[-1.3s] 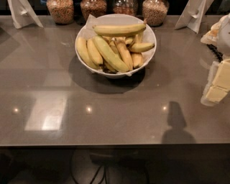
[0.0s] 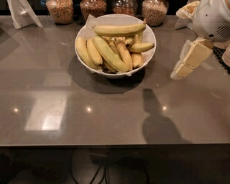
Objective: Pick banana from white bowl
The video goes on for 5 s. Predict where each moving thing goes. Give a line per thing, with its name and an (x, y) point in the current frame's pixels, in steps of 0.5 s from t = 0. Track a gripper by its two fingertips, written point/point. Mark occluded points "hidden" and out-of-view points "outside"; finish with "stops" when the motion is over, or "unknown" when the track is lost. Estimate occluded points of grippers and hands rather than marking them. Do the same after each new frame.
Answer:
long yellow-green banana: (120, 30) (120, 30) (120, 30) (120, 30) (120, 30) (120, 30) (120, 30) (121, 29) (120, 29) (120, 27) (124, 23)
robot gripper with cream fingers: (175, 77)/(178, 14) (153, 64)/(159, 4) (145, 60)/(152, 1) (134, 55)/(138, 2) (123, 48)/(123, 4) (117, 43)/(118, 13) (115, 40)/(117, 18) (115, 39)/(118, 21) (114, 39)/(117, 22) (116, 36)/(118, 19) (122, 34)/(123, 15)

